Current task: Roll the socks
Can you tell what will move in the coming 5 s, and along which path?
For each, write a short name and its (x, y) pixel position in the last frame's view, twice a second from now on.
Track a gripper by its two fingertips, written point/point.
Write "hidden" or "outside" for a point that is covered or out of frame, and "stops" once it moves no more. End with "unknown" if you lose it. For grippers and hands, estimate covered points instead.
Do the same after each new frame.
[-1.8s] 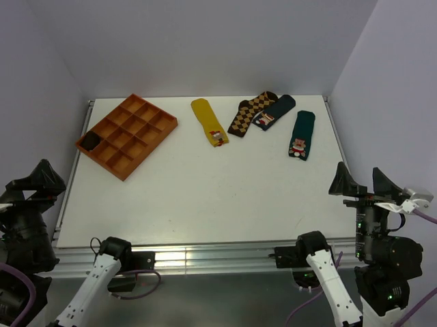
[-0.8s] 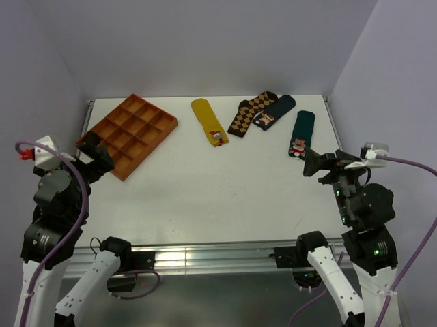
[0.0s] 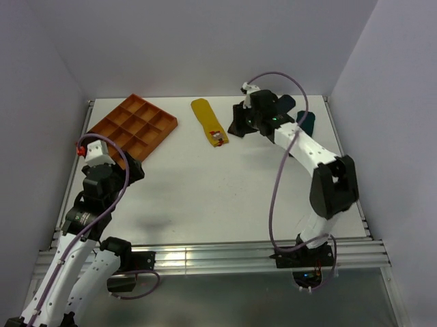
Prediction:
yellow sock: (209, 123) (209, 123) (209, 127) (204, 152) (198, 172) (198, 175) (209, 178) (216, 181) (217, 181) (215, 177) (212, 173)
robot's right gripper: (232, 128)/(244, 126) (211, 130)/(220, 128) (213, 143)/(221, 142) (207, 170)/(216, 169) (188, 193)/(199, 188) (191, 163)/(201, 158) (206, 166)/(215, 163) (217, 167)/(228, 164) (214, 184)/(224, 177) (215, 181)/(224, 174) (210, 177)/(219, 169)

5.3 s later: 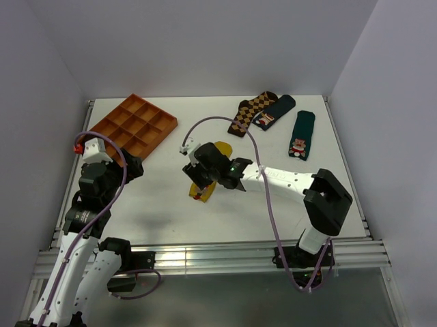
robot's left gripper: (117, 167)/(139, 158) (117, 168)/(139, 158) (117, 168)/(139, 158) (117, 167)/(139, 158) (124, 169)/(145, 160) (139, 179)/(157, 169) (147, 184)/(164, 174) (144, 183)/(161, 173) (139, 181)/(156, 171) stops
robot's right gripper: (195, 180)/(204, 170) (196, 201)/(203, 191) (200, 201)/(205, 192) (200, 200)/(203, 195) (197, 200)/(197, 200) (194, 199)/(194, 199) (196, 198)/(199, 197) (191, 204)/(198, 195) (198, 202)/(203, 190) (199, 207)/(202, 196) (195, 201)/(198, 192)

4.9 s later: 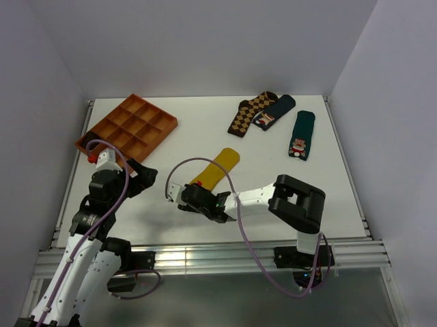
robot's left gripper: (138, 180)/(155, 171) (138, 181)/(155, 171) (141, 180)/(159, 171) (150, 182)/(167, 172) (166, 187)/(181, 178) (181, 194)/(195, 186) (190, 189)/(198, 183) (195, 185)/(199, 182) (199, 183)/(200, 182) (194, 175)/(196, 173) (190, 183)/(193, 180)
robot's right gripper: (194, 201)/(198, 192) (197, 197)/(197, 197) (197, 196)/(197, 196) (203, 193)/(203, 193) stops

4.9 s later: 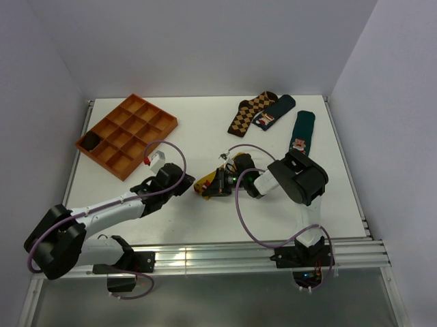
yellow sock: (221, 175) (221, 175) (221, 175) (222, 175) (224, 173) (225, 172) stops
robot's left gripper: (190, 181)/(193, 178) (191, 186)/(193, 185) (194, 185)/(196, 183) (197, 185)/(199, 183) (198, 185)/(199, 184) (200, 186)/(202, 185) (200, 186)/(202, 185) (199, 187)/(202, 185) (193, 183)/(201, 177) (193, 189)/(201, 183) (200, 184)/(204, 181)
robot's right gripper: (204, 194)/(204, 194) (204, 194)/(204, 194) (204, 194)/(204, 194) (204, 194)/(204, 194) (211, 190)/(215, 190) (211, 188)/(215, 186) (209, 191)/(213, 188) (212, 192)/(212, 192) (213, 189)/(213, 189) stops

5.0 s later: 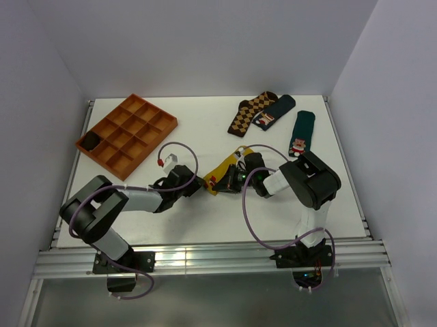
yellow sock: (227, 170) (227, 170) (227, 170) (228, 171) (228, 174) (228, 176) (229, 176) (231, 178) (232, 181) (225, 178) (224, 178)
robot's right gripper: (214, 189)/(214, 189) (214, 189)/(214, 189) (215, 187)/(217, 188) (214, 183)/(219, 182) (213, 201)/(221, 195) (209, 201)/(218, 193) (203, 200)/(212, 193) (203, 200)/(212, 193) (208, 197)/(208, 197) (204, 201)/(213, 195) (227, 177)/(238, 175)

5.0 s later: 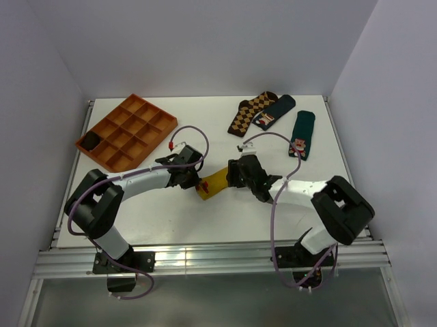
robot's left gripper: (196, 184)/(197, 183) (194, 187)/(195, 187) (193, 187)/(194, 187) (193, 187)/(194, 186) (194, 186)/(195, 186) (192, 186)/(196, 185) (183, 184)/(193, 178) (184, 183)/(191, 179) (186, 187)/(192, 184) (189, 188)/(194, 185) (191, 187)/(197, 183)
robot's right gripper: (227, 177)/(238, 175) (226, 169)/(236, 168) (208, 179)/(217, 176) (200, 193)/(208, 191) (200, 197)/(204, 195) (204, 195)/(204, 195) stops

